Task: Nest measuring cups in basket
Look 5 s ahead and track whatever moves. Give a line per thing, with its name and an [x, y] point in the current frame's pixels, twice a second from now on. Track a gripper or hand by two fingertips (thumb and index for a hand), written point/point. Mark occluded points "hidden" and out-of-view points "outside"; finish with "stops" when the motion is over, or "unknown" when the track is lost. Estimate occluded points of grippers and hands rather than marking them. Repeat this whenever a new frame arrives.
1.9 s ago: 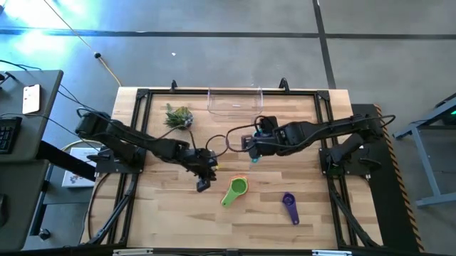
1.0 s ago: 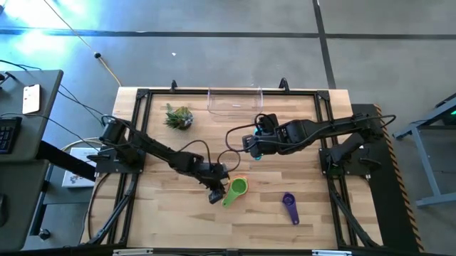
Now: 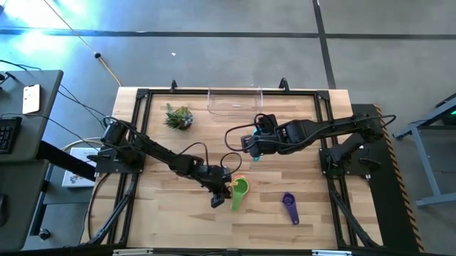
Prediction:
teal measuring cup: [256, 144] [250, 154] [237, 170] [222, 168] [226, 181] [235, 192] stops
robot's left gripper: [230, 195]/[230, 198] [218, 193]/[218, 196] [200, 179]/[200, 183] [185, 164]/[185, 168] [181, 156]/[181, 160] [181, 156]/[181, 160] [181, 156]/[181, 160] [181, 156]/[181, 160] [181, 156]/[181, 160] [181, 156]/[181, 160] [178, 154]/[178, 158]
robot's right gripper: [255, 136]/[255, 136] [248, 146]/[249, 146] [235, 161]/[235, 161] [220, 161]/[220, 161] [221, 169]/[221, 169] [230, 186]/[230, 186] [234, 186]/[234, 186] [235, 188]/[235, 188] [233, 188]/[237, 188] [237, 183]/[241, 182] [238, 179]/[241, 177]

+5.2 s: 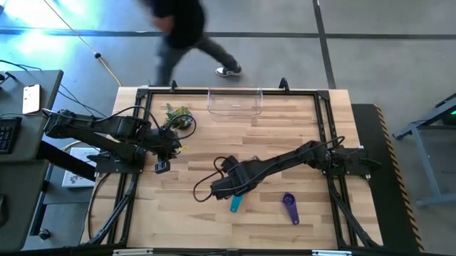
purple measuring cup: [291, 207] [291, 207] [291, 207] hidden hidden hidden [290, 207] [284, 209] [266, 205] [251, 199] [239, 195]
robot's right gripper: [237, 176]/[240, 174] [261, 167]/[264, 165] [283, 171]/[286, 170] [284, 185]/[289, 182] [282, 200]/[287, 197] [282, 206]/[287, 203] [282, 204]/[286, 201] [278, 203]/[278, 203] [261, 194]/[261, 194] [243, 179]/[243, 179] [234, 185]/[234, 185]

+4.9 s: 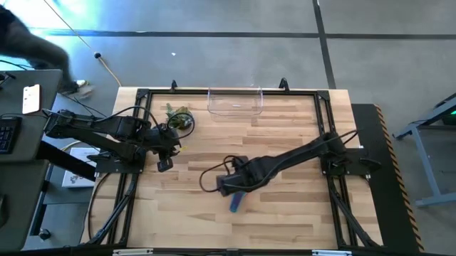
hand on the right: outside outside outside outside outside outside outside outside [415, 52]/[410, 48] [435, 93]/[429, 89] [454, 126]/[450, 123]
robot's left gripper: [176, 150]/[176, 154] [176, 150]/[176, 154] [176, 150]/[176, 154] [176, 152]/[176, 156] [178, 161]/[178, 165] [191, 168]/[191, 172] [195, 179]/[194, 183] [195, 181]/[194, 185] [191, 177]/[191, 181] [189, 170]/[188, 173] [186, 161]/[185, 164]
robot's right gripper: [235, 183]/[235, 183] [235, 189]/[235, 189] [236, 188]/[238, 188] [236, 188]/[239, 188] [250, 192]/[252, 192] [255, 202]/[256, 202] [247, 206]/[249, 206] [239, 203]/[240, 204] [242, 205]/[244, 205] [249, 199]/[250, 199] [247, 199]/[249, 199]

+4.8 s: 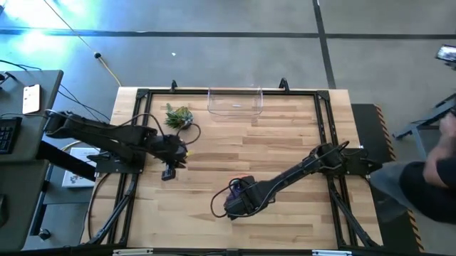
purple measuring cup: [237, 193] [234, 190] [232, 183] [230, 180] stops
hand on the right: [453, 117]/[448, 114] [455, 139]/[452, 137] [455, 149]/[452, 147] [455, 153]/[453, 151] [455, 154]/[453, 152] [455, 152]/[452, 151] [455, 151]/[451, 150] [455, 155]/[451, 154] [455, 158]/[450, 156] outside outside
robot's left gripper: [186, 164]/[185, 168] [185, 157]/[185, 160] [186, 153]/[186, 157] [184, 150]/[184, 154] [180, 149]/[181, 152] [180, 143]/[180, 147] [178, 136]/[179, 140] stops
robot's right gripper: [247, 200]/[249, 200] [245, 194]/[247, 194] [241, 181]/[242, 180] [237, 170]/[239, 169] [239, 161]/[241, 161] [231, 151]/[234, 149] [225, 163]/[233, 158] [228, 178]/[239, 171] [230, 185]/[240, 179] [231, 187]/[241, 180] [232, 189]/[241, 182]

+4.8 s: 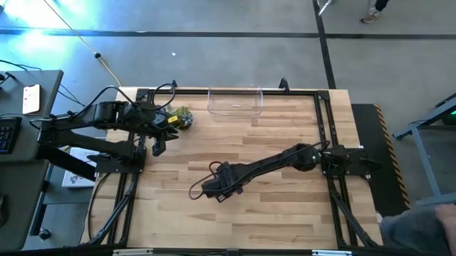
hand on the left: outside outside outside outside outside outside outside outside outside [52, 14]/[45, 15] [44, 26]/[41, 31]
robot's left gripper: [178, 133]/[178, 137] [178, 133]/[178, 137] [178, 133]/[178, 137] [178, 133]/[178, 137] [178, 133]/[178, 137] [178, 133]/[178, 137] [178, 133]/[178, 137] [178, 133]/[178, 137] [177, 125]/[178, 129] [177, 113]/[179, 116] [174, 106]/[177, 110]
robot's right gripper: [231, 188]/[241, 181] [232, 189]/[241, 182] [235, 188]/[240, 184] [235, 186]/[239, 183] [235, 184]/[240, 181] [234, 180]/[239, 178] [233, 174]/[238, 172] [232, 156]/[237, 154] [235, 129]/[239, 126] [236, 101]/[239, 97] [239, 100]/[241, 95]

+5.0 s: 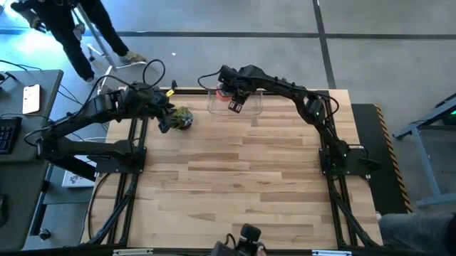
orange measuring cup: [228, 95] [231, 100] [233, 104] [234, 105] [234, 105] [234, 105] hidden hidden [234, 105] stops
hand on the left: [44, 26]/[41, 31] [47, 31]/[44, 36] [50, 35]/[46, 40] [52, 39]/[49, 45] [55, 43]/[51, 49] [57, 47]/[54, 53] [53, 51]/[49, 57] [54, 52]/[50, 58] [50, 55]/[46, 60] outside outside
robot's left gripper: [174, 106]/[177, 110] [173, 104]/[175, 107] [173, 104]/[175, 107] [174, 105]/[176, 108] [166, 107]/[168, 110] [162, 115]/[163, 118] [169, 121]/[170, 124] [177, 124]/[177, 127] stops
robot's right gripper: [239, 100]/[241, 95] [243, 107]/[245, 103] [244, 109]/[247, 103] [242, 106]/[245, 100] [237, 93]/[241, 87] [219, 104]/[224, 98] [210, 122]/[215, 115] [235, 104]/[241, 97] [308, 88]/[317, 82] [292, 114]/[299, 108] [285, 114]/[291, 109]

